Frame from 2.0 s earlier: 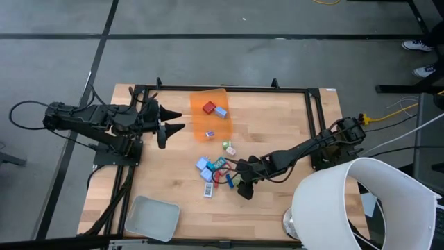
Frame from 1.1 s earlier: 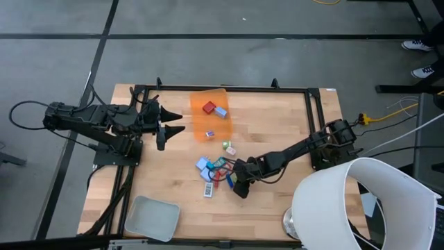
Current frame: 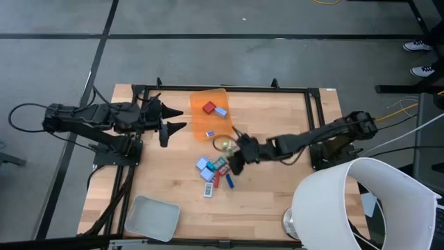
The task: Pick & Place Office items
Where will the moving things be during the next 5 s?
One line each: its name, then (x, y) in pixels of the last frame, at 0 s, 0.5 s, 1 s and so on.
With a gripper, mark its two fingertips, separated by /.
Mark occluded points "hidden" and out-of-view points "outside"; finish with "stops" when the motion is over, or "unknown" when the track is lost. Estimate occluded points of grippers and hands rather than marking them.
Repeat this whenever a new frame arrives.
green block: (230, 152) (220, 145) (210, 137) (203, 131) stops
pink block: (231, 151) (231, 151) (231, 151) (231, 151) hidden hidden hidden hidden hidden hidden (214, 112)
robot's right gripper: (227, 158)/(231, 155) (218, 116)/(222, 114) (204, 118)/(211, 114) (209, 127)/(216, 122) (226, 157)/(232, 147) (228, 156)/(235, 148) (229, 157)/(236, 150) (230, 156)/(233, 153) (229, 172)/(232, 169) (219, 144)/(222, 142) (215, 117)/(219, 116)

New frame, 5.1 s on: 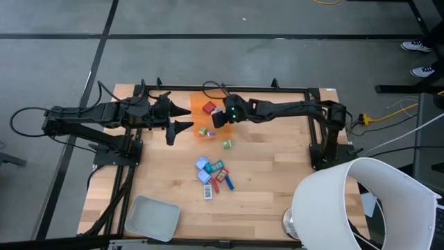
pink block: (214, 112) (205, 122) (204, 123) (204, 124) (204, 124) (204, 123) (203, 122) stops
robot's right gripper: (215, 118)/(218, 117) (208, 116)/(216, 115) (206, 142)/(209, 136) (226, 161)/(230, 153) (224, 151)/(228, 143) (225, 152)/(229, 144) (222, 143)/(227, 136) (222, 137)/(227, 131) (224, 153)/(227, 145) (226, 151)/(227, 143) (227, 148)/(228, 140)

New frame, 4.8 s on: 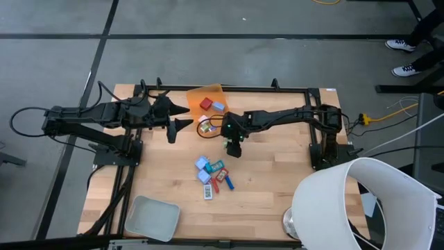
green and white block: (227, 144) (226, 145) hidden hidden hidden hidden hidden hidden (215, 123) stops
red block: (206, 103) (208, 104) (212, 104) (215, 104) (215, 104) (215, 104) (215, 104) hidden hidden hidden (215, 104)
robot's left gripper: (190, 110)/(194, 120) (195, 113)/(198, 123) (197, 113)/(201, 123) (198, 110)/(200, 121) (190, 105)/(192, 115) (180, 99)/(182, 109) (179, 102)/(182, 112) (179, 127)/(181, 138) (202, 137)/(207, 145) (195, 135)/(201, 140) (196, 134)/(202, 139)
robot's right gripper: (226, 149)/(227, 140) (227, 152)/(228, 144) (224, 151)/(225, 146) (213, 155)/(214, 150) (203, 133)/(206, 128) (211, 105)/(215, 102) (207, 108)/(214, 102) (190, 105)/(195, 101) (194, 100)/(195, 92) (263, 90)/(263, 75) (286, 116)/(283, 101)

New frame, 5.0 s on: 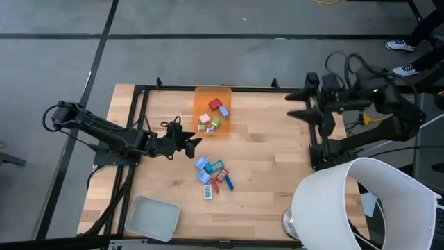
light blue block: (202, 162) (202, 162) (202, 162) hidden hidden hidden (208, 156) (207, 126) (207, 114) (208, 121) (209, 121)
robot's left gripper: (196, 134)/(202, 139) (195, 135)/(202, 140) (193, 148)/(199, 155) (200, 158)/(207, 165) (199, 160)/(206, 168) (198, 161)/(203, 167) (206, 155)/(213, 159) (204, 122)/(211, 126) (209, 111)/(216, 115) (214, 118)/(221, 123) (199, 162)/(199, 175)
robot's right gripper: (287, 114)/(283, 100) (277, 142)/(270, 128) (286, 141)/(278, 128) (288, 144)/(279, 132) (291, 148)/(280, 136) (292, 150)/(280, 138) (295, 151)/(283, 139) (292, 146)/(281, 134) stops

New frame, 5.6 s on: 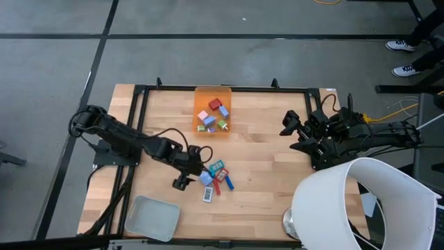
light blue block: (206, 178) (207, 179) (207, 180) (207, 180) (208, 180) (205, 179) (207, 158) (212, 123) (205, 104) hidden hidden
robot's left gripper: (200, 167)/(195, 180) (205, 170)/(199, 182) (206, 171)/(200, 182) (209, 172)/(202, 182) (209, 174)/(203, 183) (204, 176)/(200, 184) (202, 163)/(201, 172) (205, 112)/(210, 119) (200, 102)/(205, 108) (208, 101)/(216, 105) (240, 90)/(238, 92)
robot's right gripper: (290, 146)/(279, 134) (290, 146)/(279, 134) (290, 146)/(279, 134) (289, 144)/(279, 133) (289, 144)/(279, 133) (289, 143)/(279, 131) (289, 145)/(279, 133) (289, 145)/(279, 133) (289, 145)/(279, 133) (291, 141)/(280, 129) (290, 122)/(280, 114)

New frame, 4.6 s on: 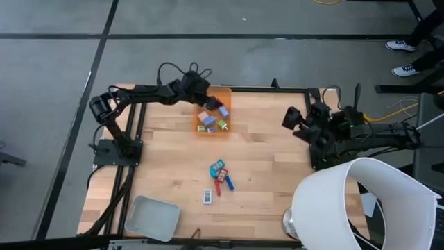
robot's left gripper: (218, 103)/(224, 106) (240, 90)/(237, 92) (225, 91)/(222, 97) (210, 102)/(208, 109) (187, 121)/(189, 128) (204, 147)/(201, 160) (212, 160)/(206, 172) (215, 165)/(210, 176) (216, 168)/(211, 178) (218, 169)/(215, 176) (216, 174)/(216, 174)
robot's right gripper: (293, 134)/(282, 125) (288, 123)/(279, 115) (285, 123)/(276, 117) (260, 117)/(257, 114) (248, 110)/(246, 108) (231, 111)/(228, 105) stops

